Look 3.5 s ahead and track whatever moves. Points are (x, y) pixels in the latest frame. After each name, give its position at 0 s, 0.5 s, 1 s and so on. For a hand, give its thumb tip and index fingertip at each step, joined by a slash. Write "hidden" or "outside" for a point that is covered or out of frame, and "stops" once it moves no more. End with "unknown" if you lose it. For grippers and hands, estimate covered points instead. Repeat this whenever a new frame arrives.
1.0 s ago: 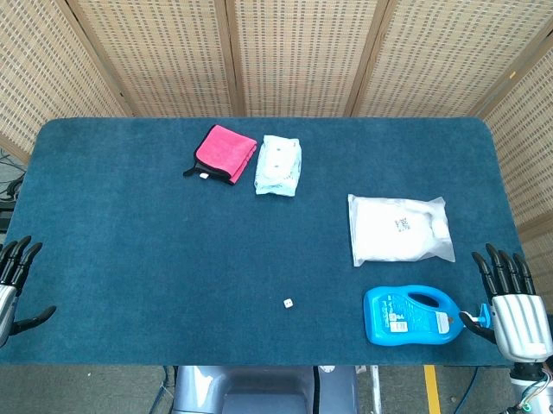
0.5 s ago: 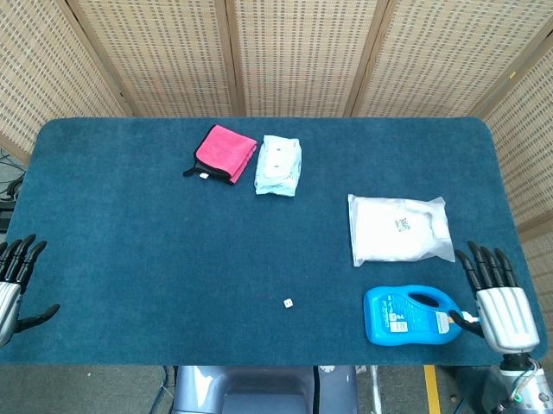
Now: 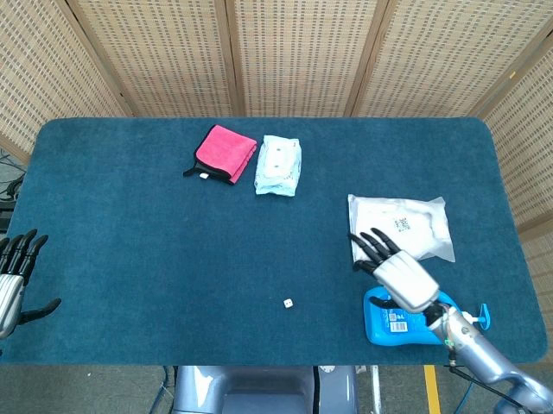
small white die: (289, 303) (289, 303) (289, 303) (289, 303) (286, 301) (279, 297) (273, 250) (238, 281)
left robot hand: (60, 300)/(48, 235) (58, 299)/(45, 234) (57, 297)/(42, 232) (55, 296)/(41, 231) (55, 296)/(40, 231) (55, 295)/(39, 230) (52, 294)/(34, 230) (50, 294)/(31, 229)
right robot hand: (371, 299)/(354, 268) (325, 312)/(309, 289) (303, 317)/(284, 294) (294, 313)/(280, 295) (290, 306)/(281, 295) (282, 302)/(274, 290) (276, 255)/(270, 243) (291, 234)/(271, 193)

